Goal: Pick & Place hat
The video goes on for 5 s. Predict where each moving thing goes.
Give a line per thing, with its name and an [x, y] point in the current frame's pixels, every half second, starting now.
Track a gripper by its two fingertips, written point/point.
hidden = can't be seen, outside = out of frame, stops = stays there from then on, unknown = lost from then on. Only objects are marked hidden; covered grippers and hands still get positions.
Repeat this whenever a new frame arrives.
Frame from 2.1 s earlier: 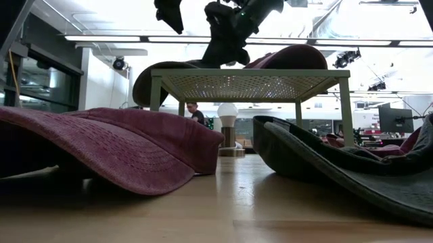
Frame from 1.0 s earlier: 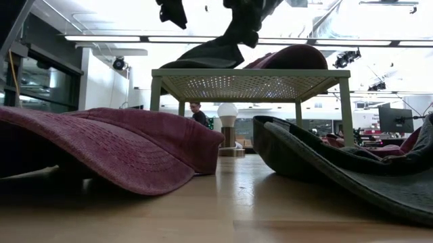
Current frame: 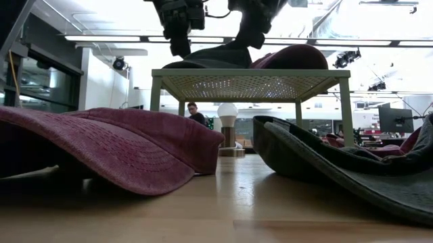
dark green visor hat: [210, 59] [210, 59] [210, 60] [208, 62] [200, 66] stops
robot's right gripper: [233, 49]/[233, 49] [234, 50]/[234, 51] [234, 49]/[235, 51] [240, 48]/[241, 49] [250, 30]/[252, 33] [311, 27]/[320, 33] [356, 53]/[373, 56] [383, 85]/[407, 86] [407, 110]/outside [393, 109]/[423, 109] [410, 108]/outside

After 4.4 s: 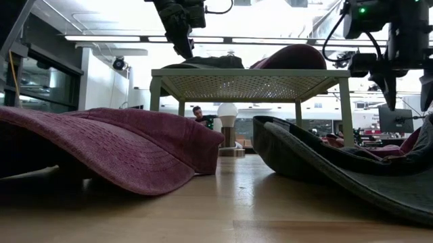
maroon visor hat: [379, 148] [379, 148] [379, 148] [379, 148] [379, 148] [379, 148] [380, 147] [388, 143] [373, 111] [345, 95] [340, 93]
robot's left gripper: [192, 61]/[190, 57] [192, 61]/[190, 57] [192, 61]/[190, 57] [192, 61]/[191, 57] [192, 61]/[191, 57] [192, 61]/[190, 57] [192, 61]/[190, 57] [192, 61]/[191, 57] [194, 60]/[193, 56] [199, 59]/[198, 54] [201, 58]/[200, 54]
robot's right gripper: [393, 109]/[423, 110] [403, 104]/outside outside outside [424, 134]/outside [416, 146]/outside [429, 145]/outside outside [414, 82]/[414, 82] [390, 67]/[390, 67] [379, 64]/[380, 64]

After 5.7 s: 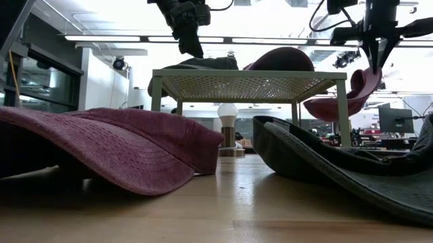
maroon visor hat: [346, 99] [310, 55] hidden hidden hidden hidden [313, 1] [312, 1] [312, 1] hidden hidden
robot's left gripper: [201, 58]/[201, 53] [204, 57]/[204, 52] [223, 11]/[223, 6] outside outside outside outside outside outside outside outside
robot's right gripper: [377, 72]/[378, 72] [341, 38]/[341, 38] outside outside outside outside outside outside outside outside outside

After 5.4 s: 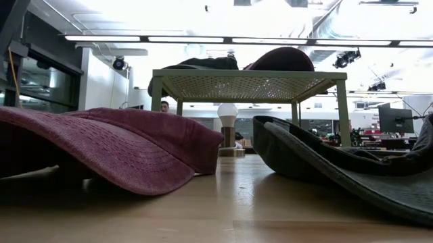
maroon visor hat: hidden hidden hidden [245, 3] [254, 5] [254, 5] [255, 5] [256, 6] [258, 7] [265, 9] [275, 3]

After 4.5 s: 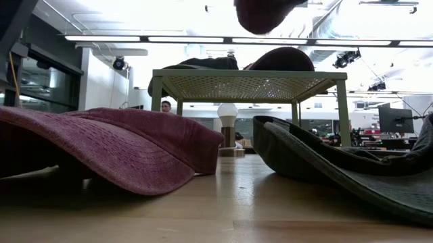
maroon visor hat: [265, 9] [275, 3] [282, 2] [286, 1] hidden hidden hidden [298, 0] [298, 0] hidden [302, 2]

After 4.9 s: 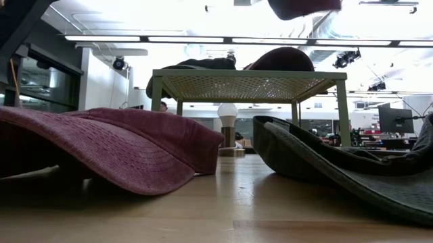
maroon visor hat: [302, 3] [305, 1] [318, 2] [310, 3] [302, 3] [299, 6] [299, 7] [284, 5] [295, 4] [283, 7] [274, 10]

